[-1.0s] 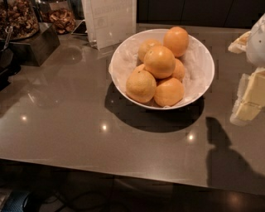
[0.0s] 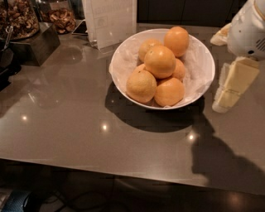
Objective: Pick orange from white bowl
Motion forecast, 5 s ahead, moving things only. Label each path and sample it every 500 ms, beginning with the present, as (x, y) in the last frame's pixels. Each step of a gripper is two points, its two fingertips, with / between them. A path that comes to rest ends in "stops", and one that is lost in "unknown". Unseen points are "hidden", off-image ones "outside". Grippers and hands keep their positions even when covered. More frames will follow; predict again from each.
robot gripper: (218, 108)/(212, 42) (201, 99)/(194, 36) (196, 97)/(189, 36) (186, 92)/(179, 35) (183, 89)/(177, 42) (178, 86)/(173, 46) (172, 83)/(165, 40) (166, 82)/(158, 37) (158, 82)/(152, 43) (156, 79)/(152, 45) (158, 80)/(157, 47)

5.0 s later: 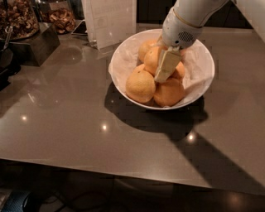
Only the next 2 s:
orange: (160, 63) (160, 63) (160, 63) (167, 58) (175, 54)
robot gripper: (158, 80)/(157, 47) (161, 82)/(159, 49) (161, 83)/(161, 50) (168, 78)/(169, 45) (175, 74)/(176, 40)

